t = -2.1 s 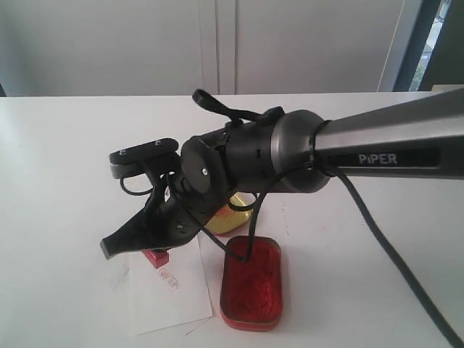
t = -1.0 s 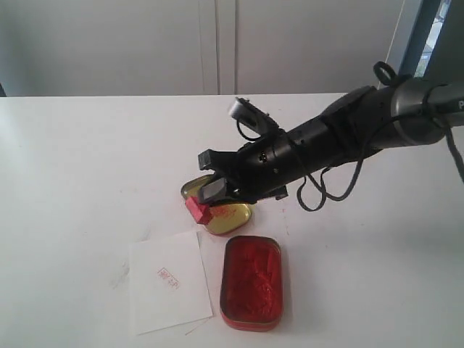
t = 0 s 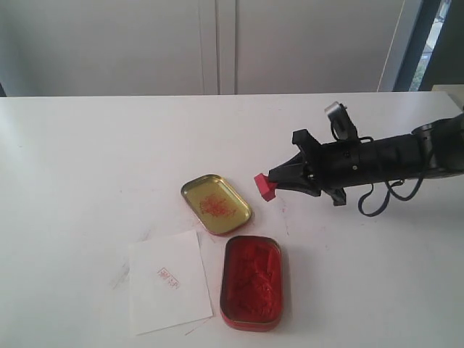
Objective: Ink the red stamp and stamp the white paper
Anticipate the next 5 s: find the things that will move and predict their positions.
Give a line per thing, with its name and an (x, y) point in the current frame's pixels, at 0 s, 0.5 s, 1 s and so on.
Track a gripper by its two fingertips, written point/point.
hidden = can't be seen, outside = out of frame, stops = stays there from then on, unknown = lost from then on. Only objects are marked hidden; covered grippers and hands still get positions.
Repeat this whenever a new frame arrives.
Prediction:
red stamp: (270, 186) (273, 189) (275, 192) (278, 196) (280, 196) stops
robot's right gripper: (266, 175)/(269, 180) (268, 186)/(271, 191) (270, 182)/(276, 192) (275, 182)/(283, 195) (294, 179)/(304, 192) (315, 174)/(322, 180) (354, 192)/(354, 193) (363, 203)/(363, 203) (383, 212)/(383, 212) (407, 210)/(407, 210) (441, 185)/(442, 185)

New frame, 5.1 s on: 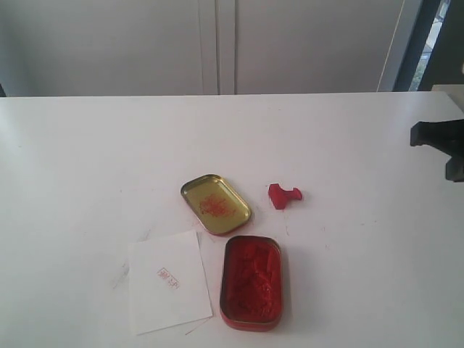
robot's right gripper: (450, 179)/(450, 179) outside outside outside outside outside outside outside outside outside outside

